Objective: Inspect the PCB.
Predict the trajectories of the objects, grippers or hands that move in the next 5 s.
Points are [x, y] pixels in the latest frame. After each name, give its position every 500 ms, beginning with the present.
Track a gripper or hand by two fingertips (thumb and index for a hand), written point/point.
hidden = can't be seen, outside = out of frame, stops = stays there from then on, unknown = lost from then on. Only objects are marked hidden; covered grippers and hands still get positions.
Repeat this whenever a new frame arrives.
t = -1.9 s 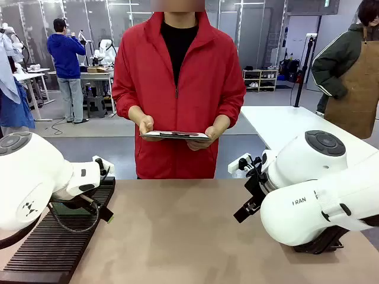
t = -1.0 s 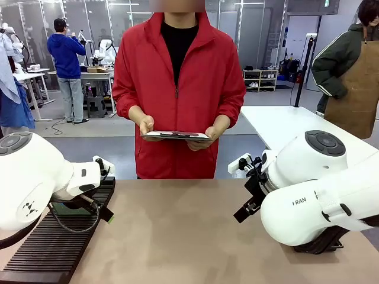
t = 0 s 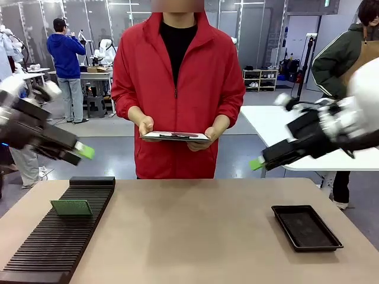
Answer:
clipboard with white paper: [175, 137] [174, 137] [176, 136] [178, 135] [182, 135] [185, 135] [185, 135] [182, 134] [181, 135] stops
dark red pen: [184, 134] [184, 135] [185, 134] [187, 134] [191, 134] [194, 134] [194, 133] [191, 132] [190, 133] stops
hand on the left: [149, 130]/[160, 140] [148, 130]/[159, 141] [149, 129]/[160, 140] [151, 128]/[163, 140] [155, 128]/[166, 140] [158, 128]/[169, 140] [159, 127]/[170, 139] [155, 127]/[168, 138] [154, 127]/[167, 139] stops
hand on the right: [208, 138]/[188, 142] [207, 138]/[187, 143] [208, 137]/[188, 142] [210, 137]/[190, 141] [213, 136]/[193, 141] [216, 137]/[195, 141] [217, 136]/[196, 141] [213, 135]/[192, 140] stops
robot's left gripper: [93, 156]/[81, 161] [7, 133]/[14, 157] outside outside outside [18, 185]/[1, 179] [39, 208]/[36, 187] [39, 212]/[41, 189] [43, 210]/[49, 186] [50, 209]/[60, 187] [54, 213]/[61, 194]
robot's right gripper: [265, 168]/[251, 168] [324, 177]/[330, 158] outside stops

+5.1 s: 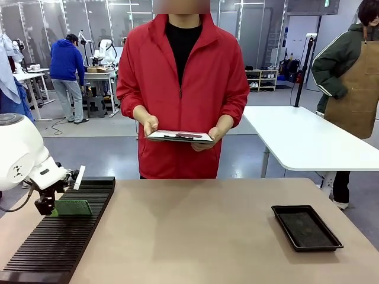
green circuit board: [72, 208] [72, 208] [68, 200] [64, 191] [60, 183] [72, 174] [85, 164] [98, 155] [102, 151] [105, 148] [106, 148]
clipboard with white paper: [179, 137] [180, 137] [180, 137] [180, 137] [179, 137] [180, 135] [181, 133] [181, 131] [182, 132] [184, 133] [187, 134]
dark red pen: [189, 135] [189, 137] [189, 136] [189, 136] [189, 135] [189, 133] [190, 130] [191, 128] [192, 129] [193, 131] [196, 131]
hand on the left: [153, 128]/[164, 140] [153, 128]/[164, 141] [153, 128]/[164, 141] [153, 128]/[164, 141] [153, 128]/[164, 141] [153, 128]/[166, 139] [154, 127]/[167, 136] [154, 127]/[169, 134] [156, 126]/[169, 136] [158, 126]/[170, 137] [124, 133]/[138, 145]
hand on the right: [211, 137]/[192, 143] [212, 138]/[192, 144] [212, 138]/[192, 144] [212, 137]/[192, 144] [211, 137]/[192, 144] [207, 134]/[192, 141] [202, 130]/[193, 138] [197, 127]/[194, 135] [199, 128]/[196, 136] [201, 128]/[198, 137] [200, 127]/[200, 136]
robot's left gripper: [55, 213]/[61, 196] [59, 213]/[63, 202] [60, 212]/[61, 211] [55, 208]/[55, 207] [50, 196]/[50, 195] [77, 192]/[77, 192] [81, 188]/[81, 188] [98, 162]/[98, 163] [106, 150]/[106, 151] stops

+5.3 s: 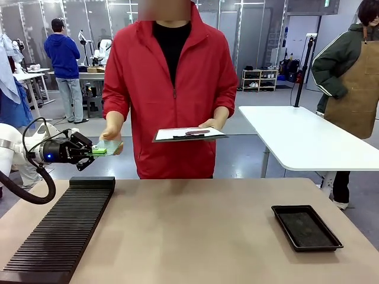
green circuit board: [106, 148] [106, 148] [106, 148] [110, 143] [116, 138] [150, 113] [173, 101] [182, 98] [188, 95] [192, 96] [190, 106]
clipboard with white paper: [189, 134] [178, 133] [177, 133] [180, 135] [183, 137] [187, 138] [190, 134] [189, 134] stops
dark red pen: [197, 132] [187, 131] [185, 132] [188, 134] [192, 137] [195, 139] [198, 134] [197, 134] stops
hand on the left: [104, 137]/[119, 150] [102, 141]/[111, 144] [103, 142]/[110, 143] [108, 137]/[115, 138] [115, 131]/[121, 133] [141, 105]/[145, 111] [161, 97]/[165, 103] [168, 96]/[174, 99] [173, 96]/[180, 93] [178, 99]/[184, 91] [177, 107]/[182, 102]
hand on the right: [200, 126]/[201, 135] [192, 124]/[195, 134] [191, 125]/[194, 134] [194, 126]/[197, 136] [199, 128]/[202, 137] [203, 129]/[206, 139] stops
robot's left gripper: [106, 152]/[107, 153] [107, 152]/[107, 153] [107, 152]/[107, 153] [103, 143]/[106, 161] [101, 139]/[105, 160] [99, 142]/[103, 166] [99, 141]/[103, 166] [99, 141]/[103, 166] [94, 142]/[98, 166] [7, 153]/[17, 183] outside

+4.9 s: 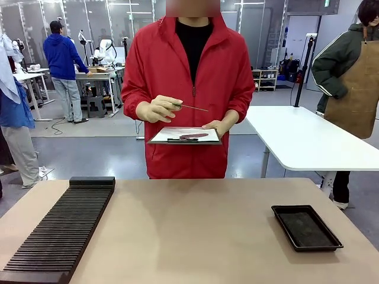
green circuit board: [190, 106] [191, 105] [207, 103] [226, 98] [214, 125] [215, 138] [219, 135] [221, 131] [220, 132] [221, 134] [220, 136]
clipboard with white paper: [186, 135] [188, 135] [197, 135] [201, 136] [200, 139] [198, 142] [201, 140] stops
dark red pen: [194, 135] [197, 135] [205, 134] [210, 135] [209, 139] [206, 142] [210, 139] stops
hand on the left: [177, 107]/[182, 102] [178, 106]/[183, 101] [191, 103]/[198, 99] [209, 102]/[216, 99] [204, 122]/[206, 128] [202, 131]/[203, 139] [208, 129]/[208, 137] [211, 128]/[211, 135] [210, 129]/[211, 135] [209, 130]/[209, 137] [208, 130]/[208, 139]
hand on the right: [203, 127]/[205, 137] [204, 127]/[207, 137] [211, 126]/[214, 135] [214, 127]/[218, 137] [209, 131]/[213, 140] [208, 132]/[211, 142] [213, 131]/[217, 142] [218, 131]/[221, 146] stops
robot's right gripper: outside outside outside outside outside outside [328, 155]/[323, 119] [267, 149]/[260, 115] [232, 151]/[226, 116] [219, 150]/[217, 119] [214, 143]/[213, 129]

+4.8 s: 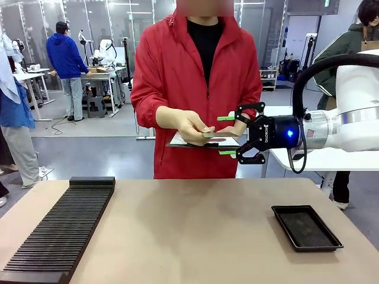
green circuit board: [220, 135] [220, 137] [219, 140] [219, 139] [219, 139] [219, 139] [219, 139] [219, 140] [220, 142] [236, 151] [275, 172]
clipboard with white paper: [203, 140] [203, 140] [203, 141] [203, 141] [203, 141] [202, 142] [199, 143] [196, 147] [194, 146] [192, 144] [191, 141]
dark red pen: [213, 140] [212, 140] [212, 142] [213, 141] [213, 142] [211, 142] [208, 144] [204, 148] [203, 147] [200, 145] [196, 140]
hand on the left: [209, 130]/[209, 138] [208, 131]/[208, 140] [207, 135]/[207, 142] [207, 134]/[207, 141] [207, 134]/[207, 141] [207, 133]/[208, 142] [201, 127]/[207, 148] [181, 120]/[194, 150] [175, 125]/[184, 146] [174, 128]/[178, 141] [181, 131]/[180, 137]
hand on the right: [217, 131]/[221, 146] [216, 132]/[220, 146] [216, 133]/[220, 147] [216, 133]/[220, 146] [216, 133]/[219, 146] [214, 133]/[218, 146] [210, 134]/[214, 146] [205, 135]/[210, 146] [205, 135]/[209, 146] [206, 134]/[210, 145] [208, 131]/[211, 141]
robot's right gripper: [215, 146]/[214, 124] [214, 141]/[214, 139] [214, 139]/[214, 138] [214, 139]/[214, 138] [214, 139]/[214, 138] [214, 139]/[214, 138] [214, 139]/[214, 138] [214, 139]/[214, 138] [214, 139]/[214, 138] [237, 158]/[237, 157] [290, 180]/[290, 179]

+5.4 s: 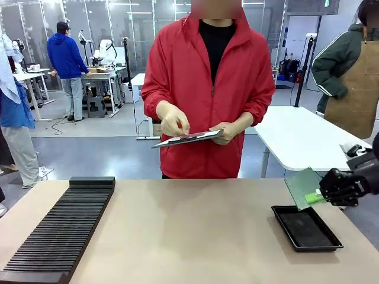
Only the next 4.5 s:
green circuit board: [306, 189] [302, 203] [299, 214] [300, 218] [300, 222] [306, 226] [309, 228] [309, 230] stops
clipboard with white paper: [189, 138] [195, 139] [198, 139] [191, 141] [183, 142] [188, 145] [193, 145] [201, 143] [200, 140] [199, 144]
dark red pen: [193, 135] [191, 122] [188, 112] [183, 117] [177, 122] [180, 124] [191, 124] [187, 119] [180, 111] [168, 116]
hand on the left: [187, 133]/[182, 134] [188, 118]/[187, 122] [188, 108]/[189, 113] [183, 115]/[182, 118] [179, 121]/[175, 124] [183, 123]/[178, 125] [194, 122]/[190, 125] [190, 115]/[190, 120] [182, 110]/[185, 113] [170, 115]/[173, 117]
hand on the right: [210, 129]/[212, 138] [213, 130]/[216, 140] [214, 130]/[217, 141] [206, 130]/[210, 140] [198, 130]/[203, 140] [200, 131]/[205, 141] [203, 131]/[209, 141] [211, 130]/[216, 140] [210, 130]/[215, 139] [206, 132]/[211, 141]
robot's right gripper: [308, 201]/[307, 201] [301, 224]/[300, 224] [300, 226]/[299, 226] [301, 228]/[301, 227] [306, 234]/[295, 224] [314, 236]/[297, 223] [319, 228]/[298, 216] [323, 219]/[299, 207] stops

